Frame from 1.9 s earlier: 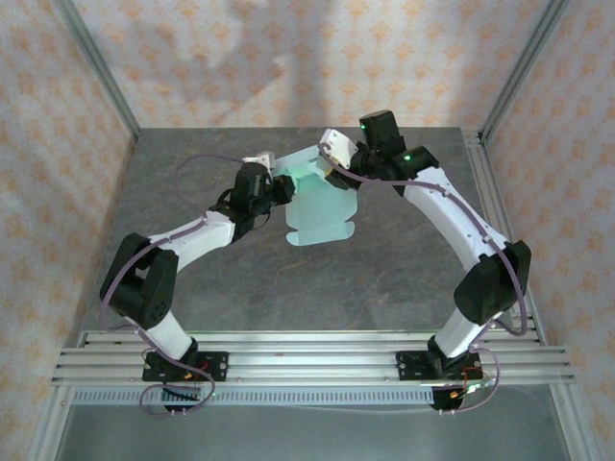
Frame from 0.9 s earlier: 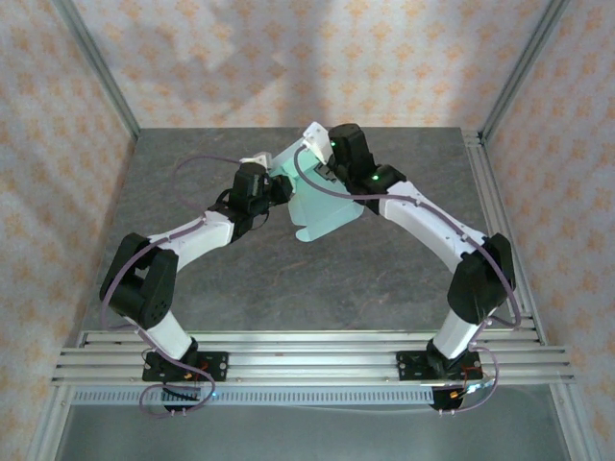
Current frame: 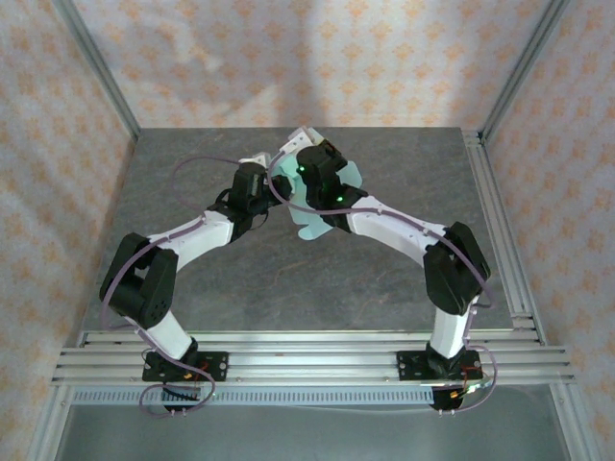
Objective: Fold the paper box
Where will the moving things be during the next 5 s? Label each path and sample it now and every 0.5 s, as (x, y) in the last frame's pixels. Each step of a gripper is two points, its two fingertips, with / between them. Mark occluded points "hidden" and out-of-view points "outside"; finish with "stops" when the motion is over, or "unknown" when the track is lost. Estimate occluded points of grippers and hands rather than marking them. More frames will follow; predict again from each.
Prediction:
mint green paper box: (317, 184) (318, 184) (318, 188) (317, 191) (319, 193) (322, 200) (324, 205) (324, 205) (324, 205) (310, 206) (283, 238)
robot's left gripper: (287, 183)/(289, 183) (288, 182)/(289, 182) (289, 182)/(290, 182) (290, 183)/(291, 182) (290, 187)/(292, 187) (299, 189)/(300, 189) (301, 191)/(303, 191) (302, 191)/(303, 191) (302, 191)/(304, 191) (286, 190)/(287, 190) (257, 219)/(258, 219)
robot's right gripper: (323, 143)/(323, 143) (323, 142)/(324, 142) (317, 147)/(331, 139) (310, 167)/(342, 145) (342, 157)/(377, 141) (339, 187)/(355, 163) (333, 184)/(343, 166) (335, 178)/(341, 168) (332, 182)/(344, 162) (348, 168)/(377, 154) (353, 168)/(383, 165)

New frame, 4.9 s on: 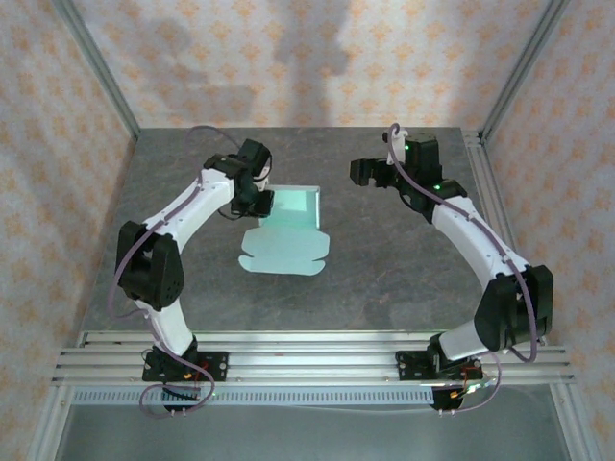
mint green paper box: (287, 232) (266, 258) (268, 255) (270, 252) (272, 250) (272, 250) (290, 235) (307, 220) (325, 205) (319, 199) (313, 194)
robot's left gripper: (261, 214)/(263, 214) (244, 241)/(245, 241) (242, 243)/(246, 245) (240, 236)/(253, 242) (207, 193)/(246, 195) (173, 203)/(215, 200) (188, 212)/(227, 211) (226, 208)/(263, 213) (233, 201)/(269, 198) (217, 207)/(253, 196) (220, 211)/(255, 200)
robot's right gripper: (354, 166)/(385, 162) (344, 176)/(371, 178) (343, 181)/(370, 181) (337, 184)/(365, 183) (305, 206)/(331, 196) (266, 235)/(291, 220) (291, 225)/(314, 217) (349, 221)/(377, 222) (362, 234)/(386, 238) (319, 229)/(346, 229) (335, 195)/(357, 197)

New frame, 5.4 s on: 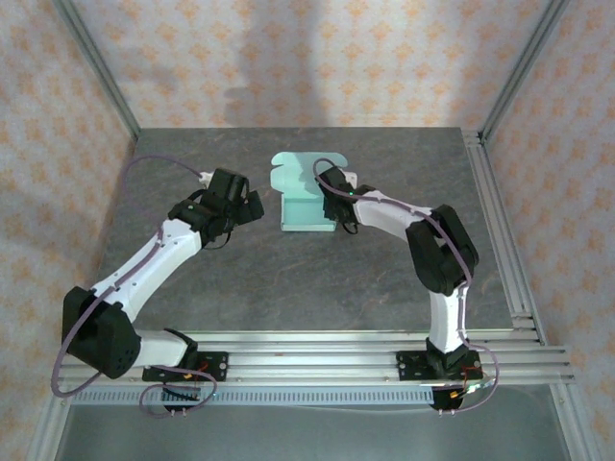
mint green paper box: (308, 190) (309, 185) (309, 178) (290, 184) (287, 186) (300, 191) (316, 197) (331, 203) (335, 205) stops
robot's left gripper: (217, 215)/(252, 204) (215, 218)/(249, 207) (220, 226)/(244, 209) (261, 209)/(274, 198) (282, 207)/(291, 199) (280, 207)/(291, 199) (258, 208)/(273, 198) (236, 214)/(258, 203) (245, 210)/(270, 203) (268, 186)/(292, 186) (268, 190)/(294, 190)
robot's right gripper: (334, 209)/(347, 210) (338, 214)/(340, 214) (330, 201)/(331, 201) (303, 193)/(304, 193) (300, 190)/(301, 190) (298, 190)/(299, 190) (324, 197)/(325, 197) (358, 223)/(359, 223) (355, 229)/(371, 231) (363, 204)/(393, 197) (370, 200)/(388, 180)

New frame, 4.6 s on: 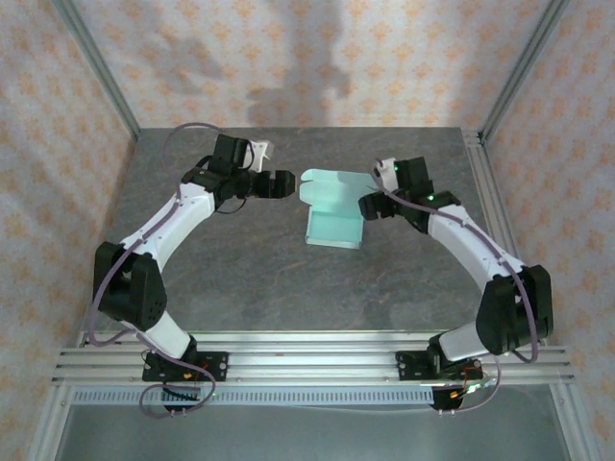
mint green paper box: (336, 206) (336, 206) (336, 205) (336, 204) (336, 205) (336, 205) (331, 212) (325, 219) stops
robot's left gripper: (268, 184)/(293, 184) (267, 194)/(293, 195) (269, 200)/(294, 201) (268, 203)/(294, 204) (267, 205)/(293, 206) (267, 205)/(292, 206) (265, 198)/(292, 205) (280, 181)/(292, 197) (285, 199)/(289, 209) (290, 207)/(290, 207) (291, 202)/(292, 202)
robot's right gripper: (366, 204)/(395, 194) (370, 201)/(384, 182) (372, 202)/(375, 196) (369, 197)/(374, 189) (369, 192)/(377, 178) (370, 193)/(371, 191) (368, 195)/(368, 195) (356, 205)/(356, 205) stops

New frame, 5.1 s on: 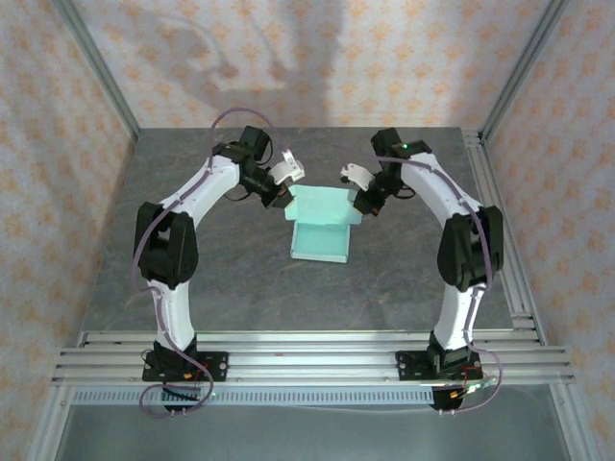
mint green paper box: (322, 221) (324, 209) (327, 197) (328, 200) (330, 202) stops
robot's left gripper: (292, 202)/(292, 202) (294, 192)/(295, 193) (300, 183)/(300, 183) (305, 182)/(305, 182) (308, 189)/(309, 189) (310, 190)/(310, 190) (305, 210)/(306, 210) (306, 212)/(306, 212) (296, 216)/(314, 221) (281, 203)/(312, 209) (286, 208)/(306, 203)
robot's right gripper: (356, 209)/(356, 209) (354, 198)/(354, 198) (355, 186)/(356, 186) (358, 187)/(358, 187) (359, 198)/(359, 198) (359, 204)/(359, 204) (355, 214)/(355, 214) (338, 203)/(366, 202) (345, 177)/(372, 183) (353, 196)/(375, 206) (348, 203)/(361, 207)

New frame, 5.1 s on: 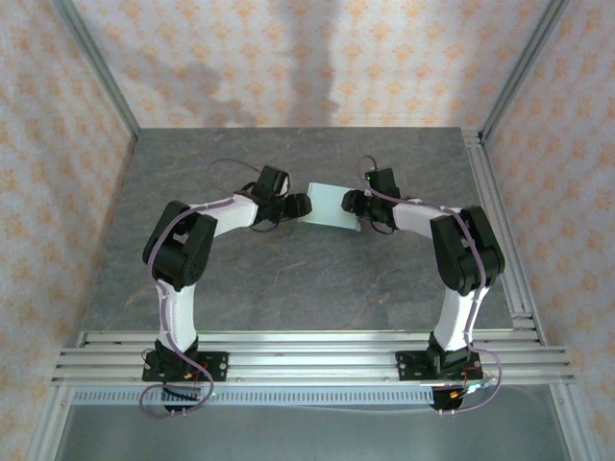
mint green paper box: (332, 206) (330, 204) (327, 203) (325, 201) (324, 200) (323, 199) (322, 197) (322, 195) (321, 191) (329, 179) (337, 174)
robot's left gripper: (290, 212)/(308, 207) (294, 208)/(311, 203) (300, 190)/(315, 186) (296, 193)/(303, 190) (299, 193)/(302, 191) (294, 193)/(296, 191) (294, 193)/(295, 192) (293, 194)/(295, 192) (280, 195)/(299, 188) (290, 172)/(319, 191) (298, 183)/(317, 211)
robot's right gripper: (346, 203)/(360, 207) (341, 196)/(359, 201) (355, 189)/(372, 200) (355, 189)/(371, 201) (352, 185)/(367, 198) (345, 186)/(358, 200) (341, 186)/(352, 201) (339, 186)/(344, 195) (339, 184)/(344, 191) (348, 169)/(352, 176) (361, 163)/(365, 170)

